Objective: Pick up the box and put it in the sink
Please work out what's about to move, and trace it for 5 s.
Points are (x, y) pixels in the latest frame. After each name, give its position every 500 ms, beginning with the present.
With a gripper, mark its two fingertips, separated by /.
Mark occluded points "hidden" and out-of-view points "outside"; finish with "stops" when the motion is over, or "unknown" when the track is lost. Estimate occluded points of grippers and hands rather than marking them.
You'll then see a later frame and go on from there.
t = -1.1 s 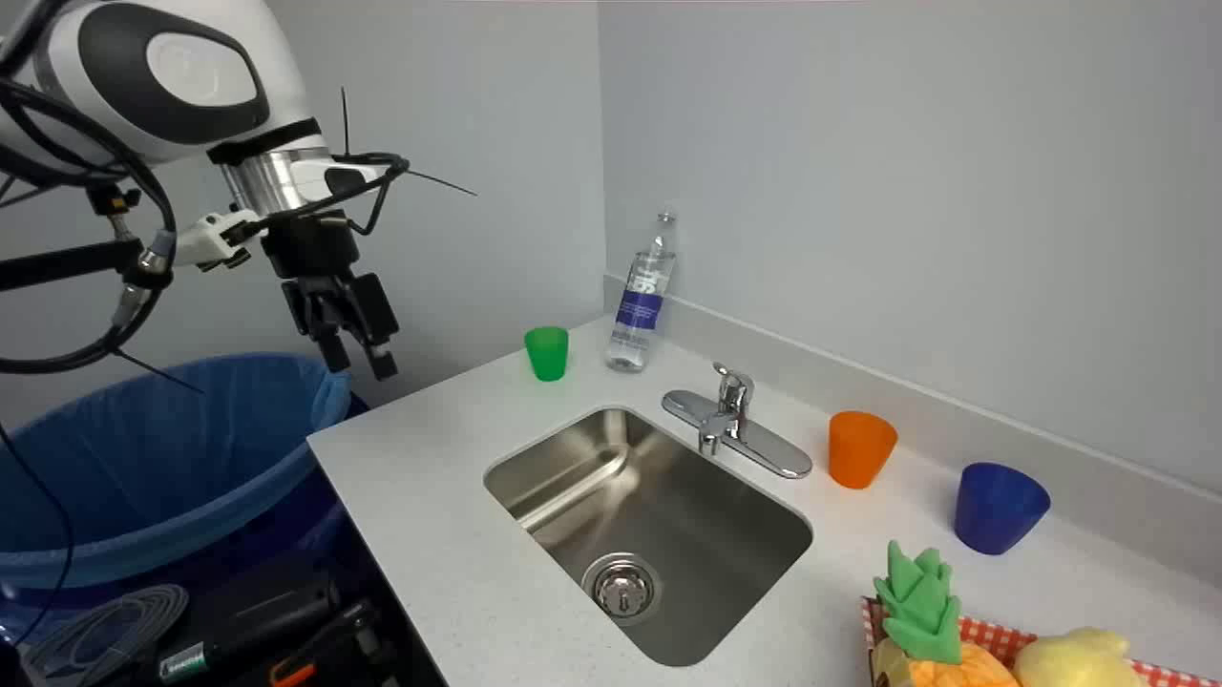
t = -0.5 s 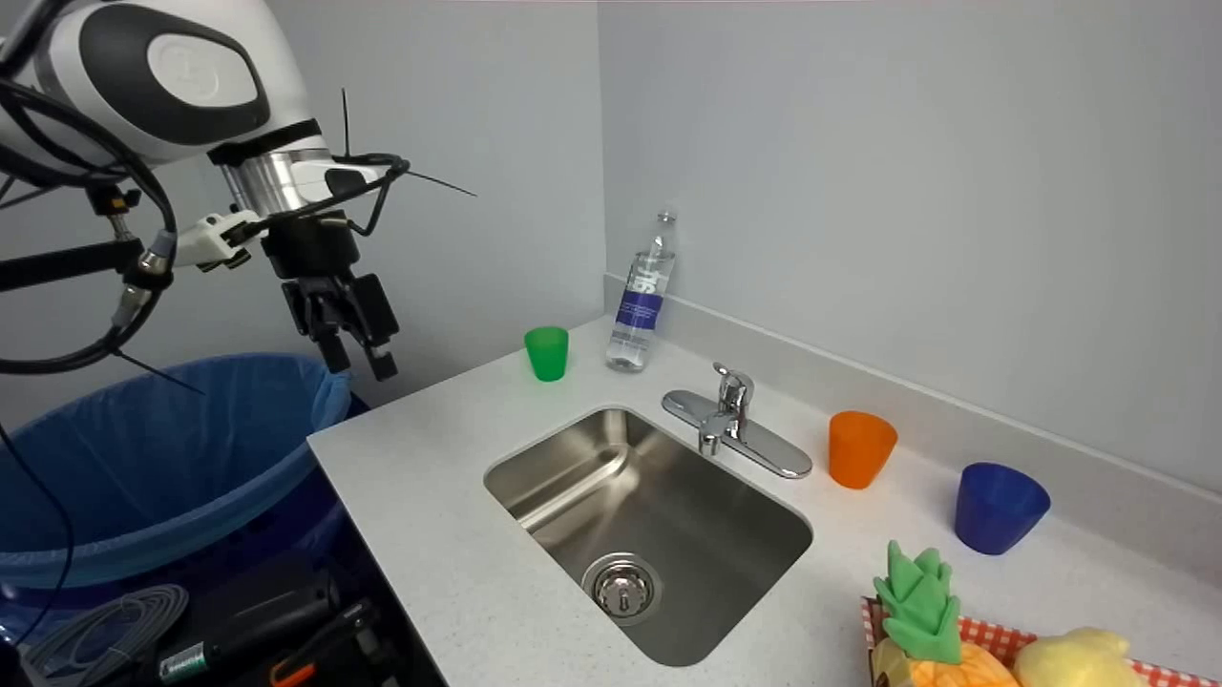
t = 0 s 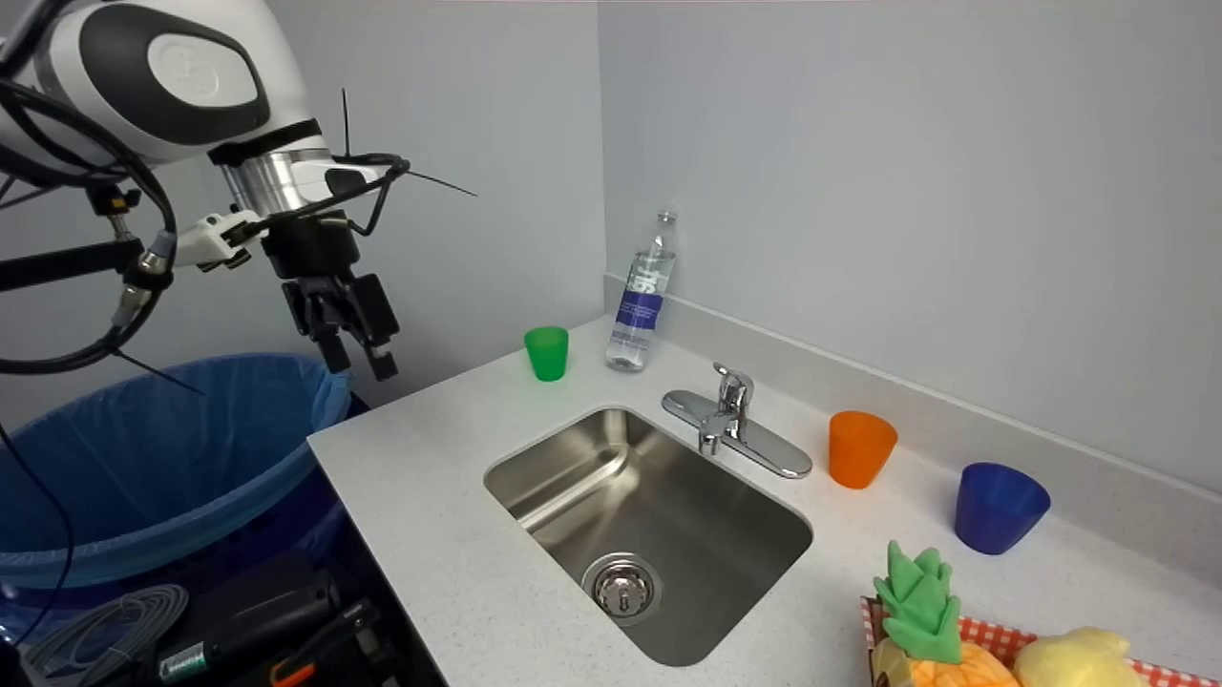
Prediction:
checkered box of plush fruit: (1021, 660) (1021, 660) (1021, 660) (1021, 660) (1021, 660) (1021, 660) (1021, 660) (1021, 660) (1020, 660) (1010, 660) (935, 647)
gripper: (385, 378)/(342, 371) (418, 386)/(376, 375) (499, 434)/(457, 414) (557, 486)/(517, 450) (559, 484)/(515, 451) (650, 512)/(594, 479) (779, 609)/(716, 550) outside/(826, 631) outside/(865, 667) outside/(854, 665) (796, 562)/(789, 557)

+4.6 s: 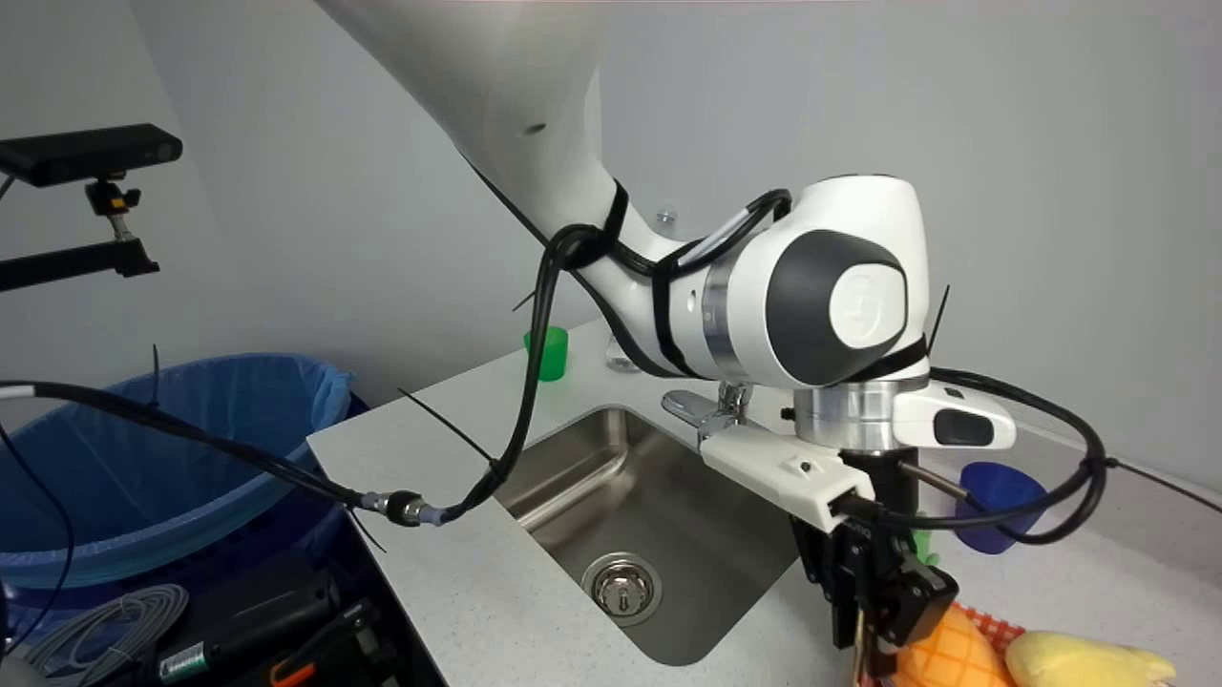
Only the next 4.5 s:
checkered box of plush fruit: (1008, 660) (916, 643) (825, 626) (770, 613) (714, 603) (666, 590) (624, 575) (595, 539) (574, 490) (557, 450)
gripper: (882, 674)/(847, 645) (779, 551)/(772, 546) (718, 538)/(711, 533) (654, 525)/(647, 522) (601, 532)/(594, 529) (554, 513)/(548, 511) (516, 494)/(510, 492) (484, 472)/(478, 471) (480, 454)/(460, 453) (483, 452)/(463, 452)

